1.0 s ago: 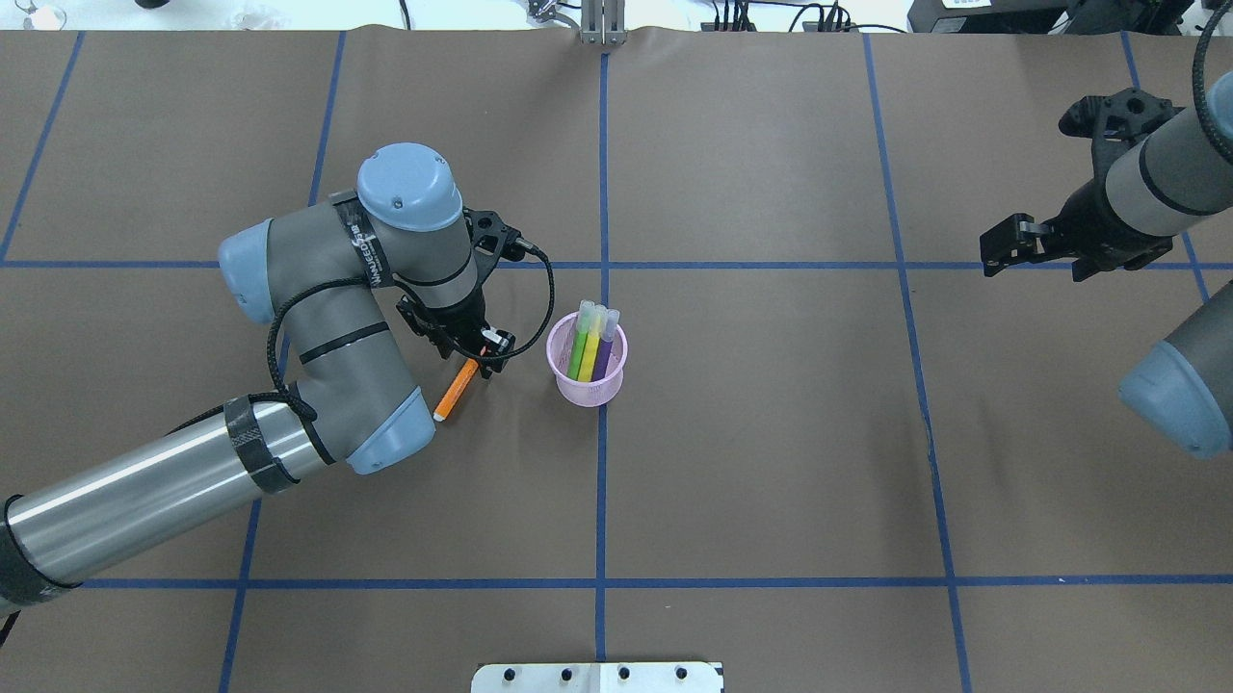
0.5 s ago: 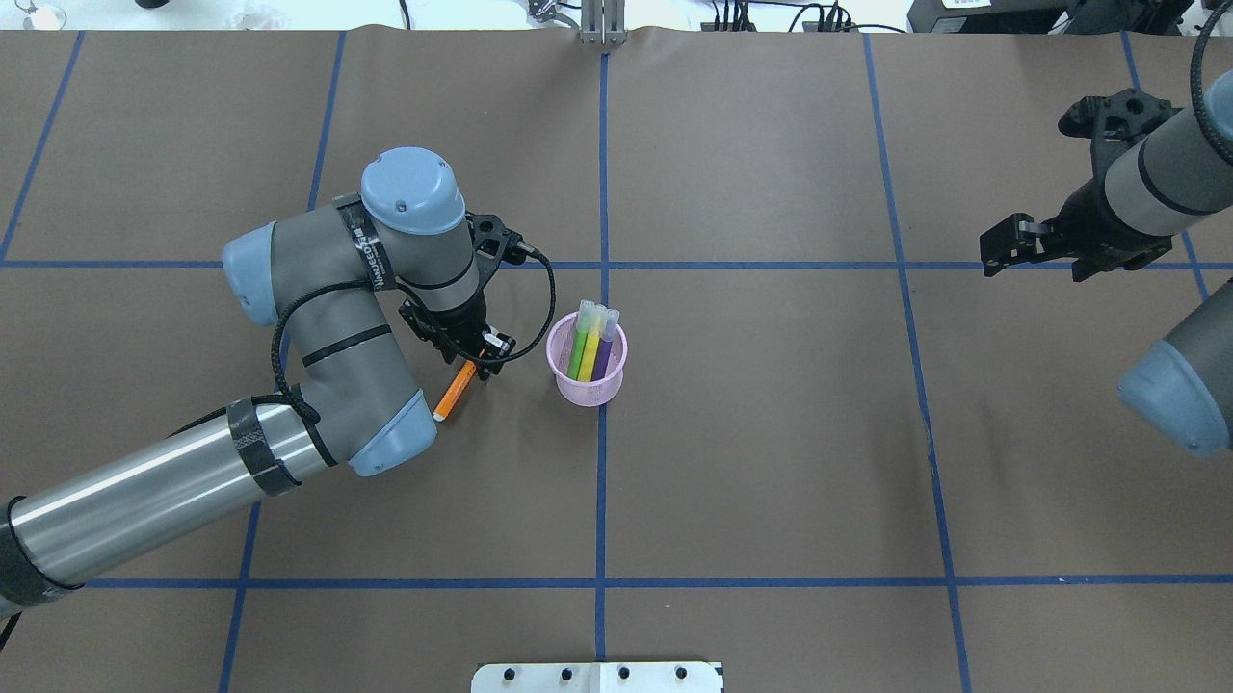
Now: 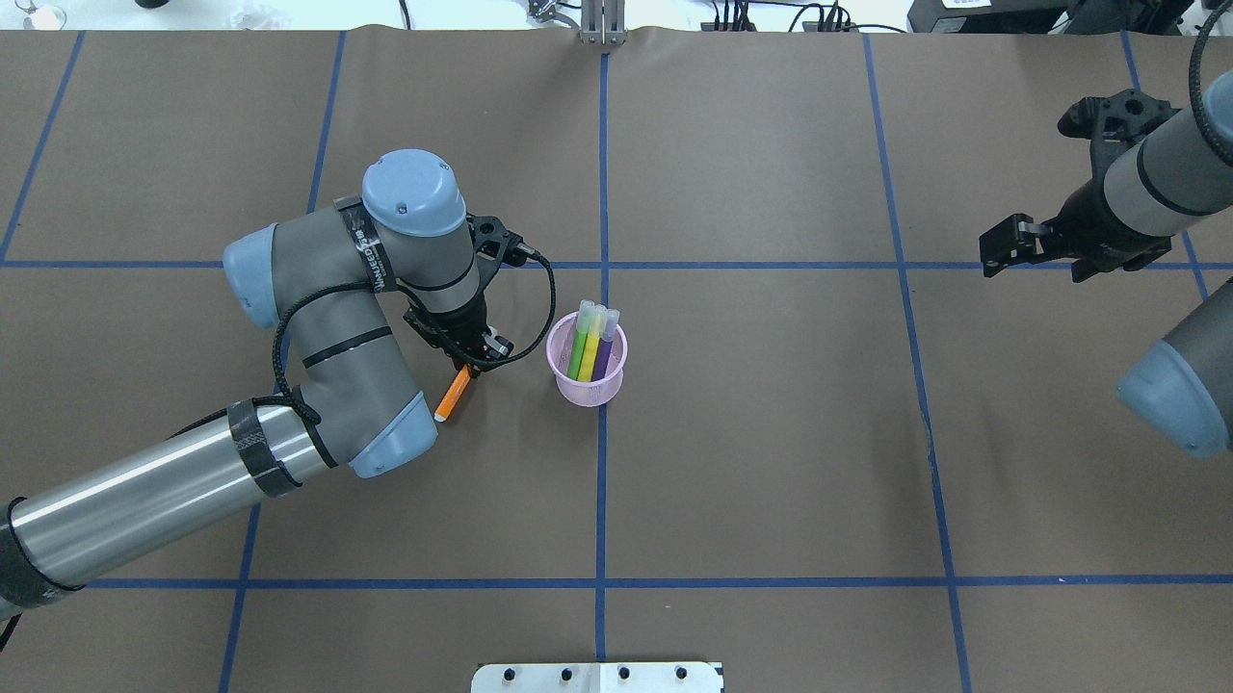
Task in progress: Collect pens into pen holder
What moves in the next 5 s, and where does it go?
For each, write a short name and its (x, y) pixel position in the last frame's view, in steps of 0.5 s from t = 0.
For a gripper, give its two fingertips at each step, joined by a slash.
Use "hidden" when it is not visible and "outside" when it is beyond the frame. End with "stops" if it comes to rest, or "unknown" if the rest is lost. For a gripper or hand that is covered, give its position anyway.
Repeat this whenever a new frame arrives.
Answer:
orange highlighter pen: (464, 375) (471, 360) (491, 303) (507, 259) (531, 271) (554, 283) (571, 294) (585, 302) (591, 315) hidden (589, 346)
robot's left gripper: (462, 364)/(481, 373) (471, 353)/(482, 358) (489, 280)/(502, 285) (509, 241)/(523, 246) (538, 235)/(553, 241) (551, 272)/(566, 277) (564, 280)/(579, 286) (578, 290)/(592, 296) (583, 302)/(597, 308) (572, 300)/(612, 316) (516, 285)/(571, 307)
robot's right gripper: (989, 270)/(1071, 274) (988, 269)/(1071, 273) (988, 269)/(1070, 273) (987, 266)/(1069, 269) (992, 259)/(1075, 263) (1004, 254)/(1087, 259) (1004, 255)/(1087, 259) (1004, 255)/(1087, 260) (1004, 256)/(1087, 260) (1004, 256)/(1087, 261) (1019, 248)/(1102, 253)

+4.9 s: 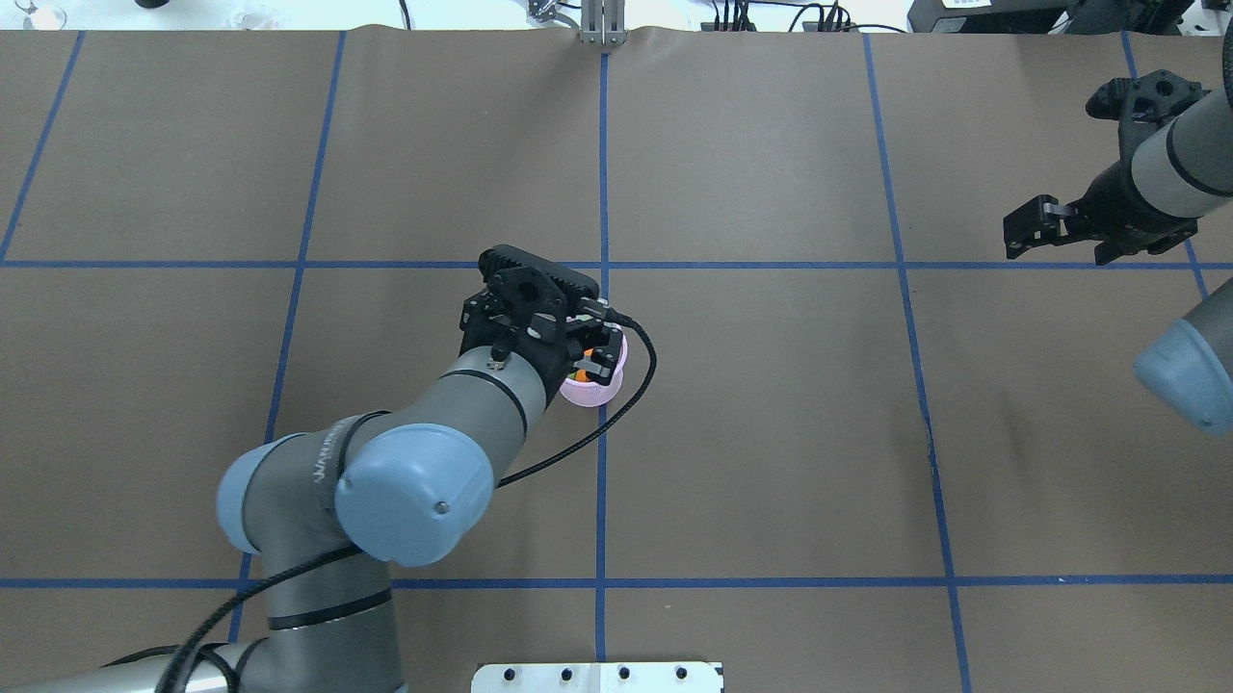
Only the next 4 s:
robot's left gripper: (541, 286)/(598, 309) (367, 281)/(422, 301) (187, 246)/(244, 263) outside/(32, 262) outside outside outside stops
robot's right gripper: (1012, 252)/(1096, 256) (1063, 228)/(1147, 229) (1157, 208)/outside outside outside outside outside outside outside

